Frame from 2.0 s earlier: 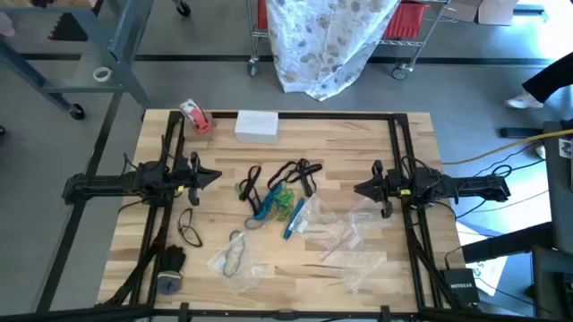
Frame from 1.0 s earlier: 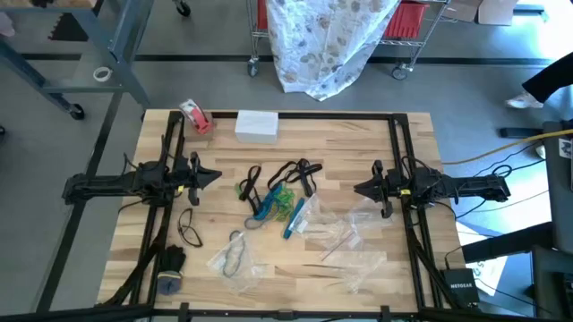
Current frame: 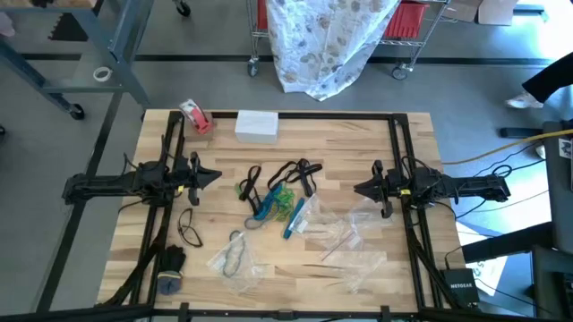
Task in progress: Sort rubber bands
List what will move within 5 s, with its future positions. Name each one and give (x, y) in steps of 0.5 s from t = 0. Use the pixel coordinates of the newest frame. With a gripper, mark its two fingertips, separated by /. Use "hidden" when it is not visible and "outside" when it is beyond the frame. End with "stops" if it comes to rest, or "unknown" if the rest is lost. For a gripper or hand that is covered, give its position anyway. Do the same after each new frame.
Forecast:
robot's left gripper: (222, 175)/(222, 175) (222, 175)/(222, 175) (222, 175)/(222, 175) (222, 175)/(222, 175) (222, 175)/(222, 175) (222, 174)/(222, 174) (216, 171)/(216, 171) (232, 202)/(232, 202) (219, 247)/(219, 247) (220, 245)/(223, 250) (221, 245)/(224, 251)

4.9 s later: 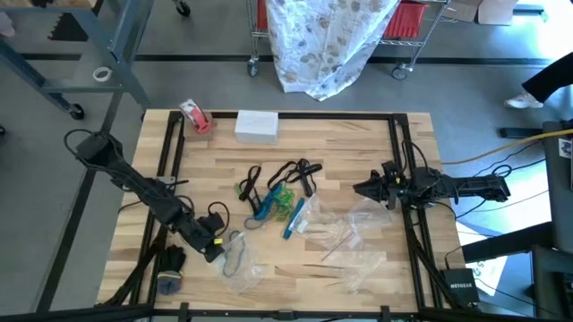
clear plastic bag: (235, 263) (236, 263) (238, 264) (248, 255) (265, 238) (274, 232) (275, 231) (275, 230) stops
robot's left gripper: (220, 245)/(223, 251) (228, 243)/(230, 249) (232, 249)/(233, 253) (235, 251)/(235, 251) (259, 227)/(259, 227) (265, 225)/(265, 225) (264, 226)/(264, 226) (264, 226)/(264, 226) (265, 222)/(265, 224) (276, 209)/(277, 216) (279, 210)/(279, 217)
robot's right gripper: (355, 191)/(353, 188) (355, 193)/(352, 187) (355, 193)/(352, 187) (359, 193)/(355, 187) (354, 195)/(350, 189) (319, 211)/(316, 201) (284, 224)/(282, 213) (280, 222)/(279, 216) (281, 217)/(281, 217) stops

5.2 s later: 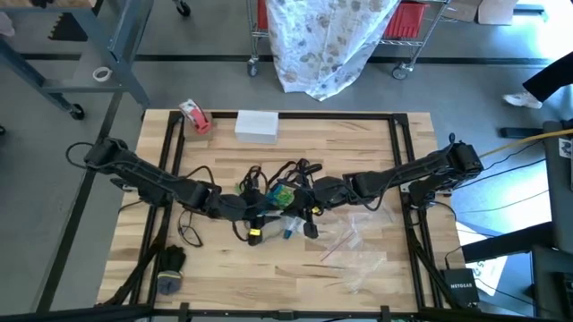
robot's left gripper: (280, 210)/(281, 217) (280, 212)/(280, 215) (277, 214)/(277, 216) (272, 217)/(272, 219) (277, 217)/(277, 218) (277, 217)/(278, 218) (277, 215)/(277, 217) (269, 220)/(269, 222) (252, 225)/(252, 227) (256, 223)/(256, 225) (255, 227)/(256, 232)
robot's right gripper: (281, 214)/(281, 214) (281, 214)/(281, 214) (280, 212)/(280, 212) (281, 213)/(281, 212) (281, 218)/(280, 209) (278, 214)/(278, 213) (279, 203)/(279, 203) (283, 195)/(283, 195) (283, 194)/(283, 194) (282, 206)/(282, 206) (283, 209)/(283, 209)

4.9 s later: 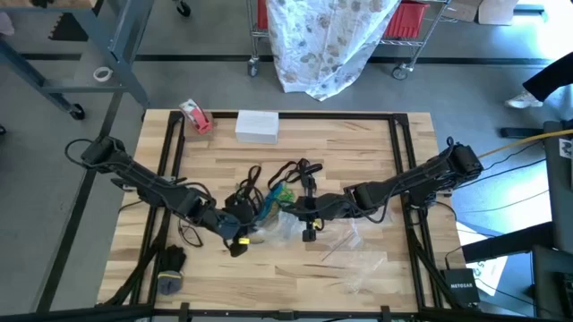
clear plastic bag: (276, 225) (278, 227) (279, 229) (281, 230) (283, 231) (284, 232) (280, 229) (273, 223) (270, 223) (266, 221) (260, 214)
robot's left gripper: (256, 227)/(257, 230) (261, 217)/(262, 223) (267, 215)/(268, 222) (268, 214)/(269, 221) (270, 213)/(271, 220) (276, 216)/(277, 222) (270, 222)/(270, 222) (271, 216)/(271, 216) (270, 216)/(270, 216) (266, 199)/(266, 199) (262, 183)/(262, 183)
robot's right gripper: (283, 209)/(283, 209) (284, 211)/(284, 211) (284, 214)/(284, 214) (284, 215)/(284, 215) (284, 215)/(284, 215) (282, 223)/(282, 223) (283, 221)/(282, 216) (272, 223)/(269, 213) (272, 218)/(269, 212) (271, 222)/(271, 222) (264, 222)/(264, 222)

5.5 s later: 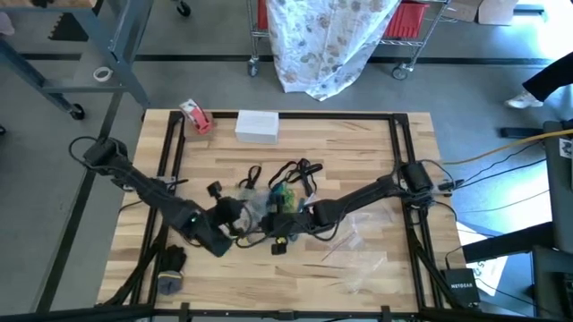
gray-blue rubber band: (261, 217) (261, 217) (261, 217) (261, 217) (261, 217) (261, 217) (261, 217) (259, 222) (257, 228) (261, 240) (266, 250)
robot's left gripper: (247, 201)/(247, 201) (243, 216)/(243, 216) (254, 207)/(254, 207) (247, 203)/(247, 203) (238, 207)/(238, 207) (242, 212)/(242, 212) (243, 212)/(243, 212) stops
robot's right gripper: (258, 225)/(258, 225) (249, 229)/(249, 229) (245, 232)/(245, 231) (250, 237)/(250, 237) (260, 230)/(260, 224) (275, 239)/(272, 230) (273, 240)/(271, 231) (270, 230)/(268, 221) (270, 231)/(269, 223) (273, 234)/(272, 234) (279, 236)/(279, 236)

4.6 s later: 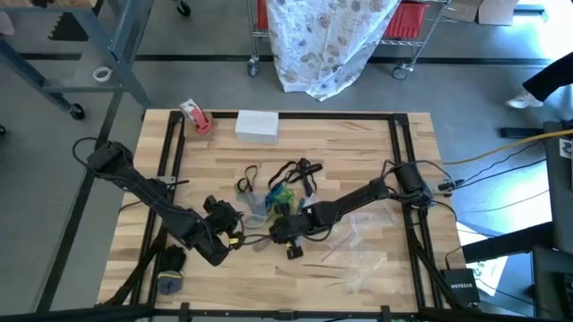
clear plastic bag: (252, 210) (255, 212) (264, 218) (261, 211) (259, 204) (259, 203) (255, 197) stops
gray-blue rubber band: (262, 242) (267, 251) (248, 248) (257, 242) (265, 237) (260, 227) (262, 223) (262, 217) (261, 213) (265, 209) (265, 209)
robot's left gripper: (244, 213)/(244, 213) (247, 218)/(247, 218) (257, 223)/(257, 223) (259, 224)/(259, 224) (260, 221)/(260, 221) (260, 222)/(260, 222) (260, 222)/(260, 222) (257, 214)/(257, 214) (260, 208)/(260, 208) (265, 217)/(265, 217) (266, 217)/(266, 217)
robot's right gripper: (275, 236)/(275, 235) (276, 235)/(275, 235) (253, 236)/(253, 236) (257, 238)/(257, 238) (265, 227)/(265, 227) (266, 220)/(266, 220) (273, 207)/(273, 207) (272, 201)/(272, 201) (271, 209)/(271, 209) (273, 206)/(273, 206) (273, 203)/(273, 203)

